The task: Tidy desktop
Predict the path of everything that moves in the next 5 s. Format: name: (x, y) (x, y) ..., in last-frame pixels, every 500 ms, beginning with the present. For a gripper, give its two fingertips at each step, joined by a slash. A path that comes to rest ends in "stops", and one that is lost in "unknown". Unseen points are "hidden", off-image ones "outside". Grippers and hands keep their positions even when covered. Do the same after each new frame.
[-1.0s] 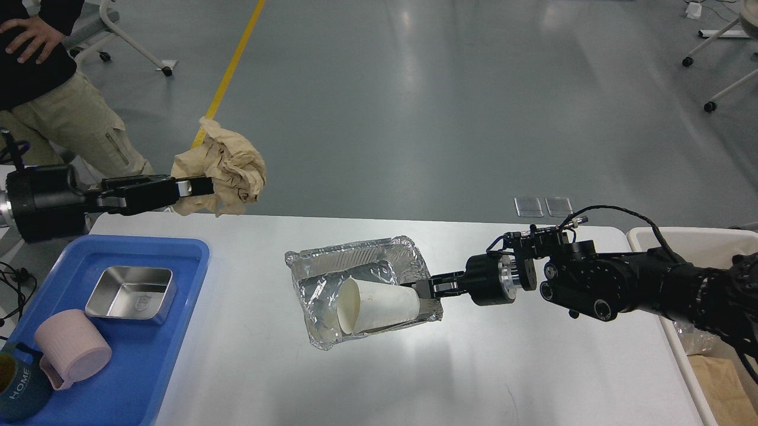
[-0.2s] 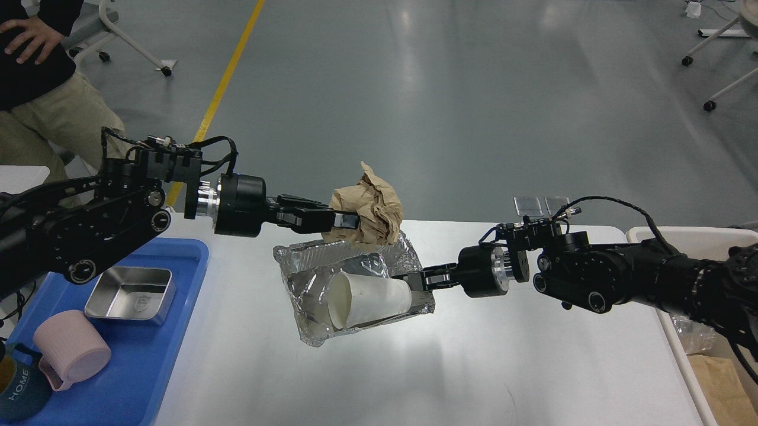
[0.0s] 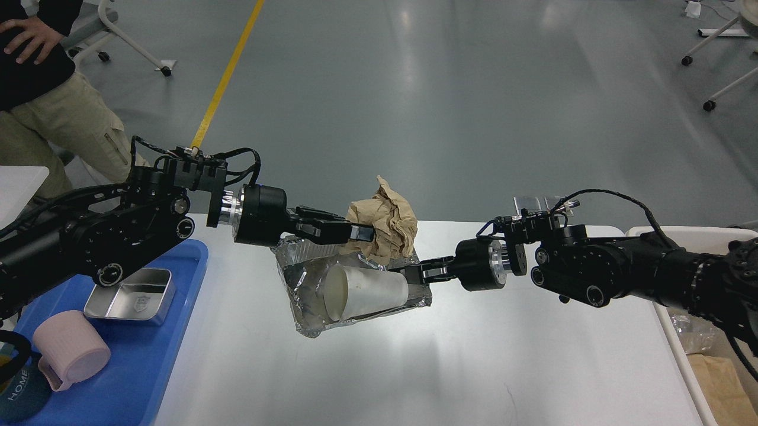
crumpled brown paper: (383, 224) (391, 235) (386, 240) (386, 241) (382, 244) (410, 224) (468, 195) (636, 188) (722, 217) (749, 241) (728, 301)
aluminum foil tray: (352, 282) (347, 277) (347, 285) (347, 285) (341, 289) (371, 260) (426, 220) (580, 188) (663, 203) (705, 226) (701, 265)
white paper cup: (365, 292) (365, 289) (368, 296) (368, 297) (361, 300) (386, 274) (436, 235) (586, 205) (668, 222) (710, 245) (712, 272)
robot's left gripper: (378, 232)/(375, 230) (393, 253)/(371, 240) (379, 206)/(356, 203) (308, 163)/(287, 166) (184, 170)/(166, 190) (85, 114)/(109, 157) (51, 127)/(93, 166) (62, 140)/(106, 177) (57, 136)/(106, 172) (44, 160)/(102, 190) (45, 163)/(106, 190)
robot's right gripper: (385, 274)/(385, 274) (386, 271)/(386, 271) (387, 274)/(387, 274) (388, 275)/(388, 275) (382, 278)/(382, 278) (385, 278)/(385, 278) (465, 227)/(465, 227) (597, 219)/(597, 219) (678, 254)/(678, 254) (709, 274)/(709, 274) (757, 278)/(757, 321)

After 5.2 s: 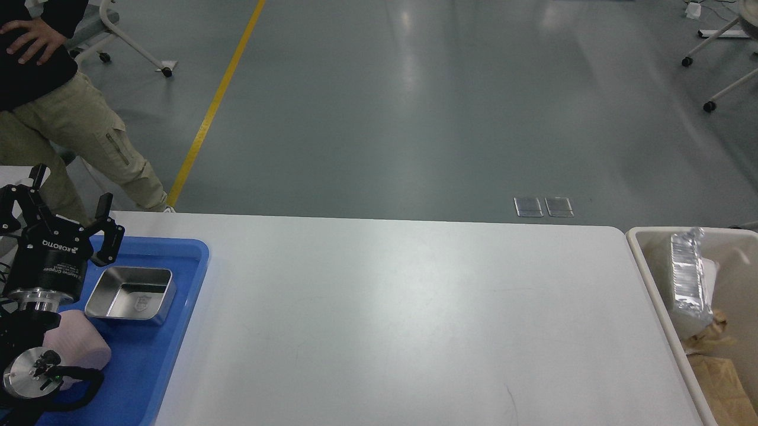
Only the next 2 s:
crumpled brown paper: (711, 331) (715, 376) stops
aluminum foil tray: (688, 283) (710, 332) stops
robot's left gripper: (47, 165)/(107, 192) (48, 171)/(107, 198) (40, 171)/(99, 199) (43, 169)/(103, 197) (50, 150)/(108, 180)
robot's right gripper: outside (754, 272)/(756, 313) (618, 185)/(609, 222) (505, 129)/(479, 165) (487, 125)/(458, 165)

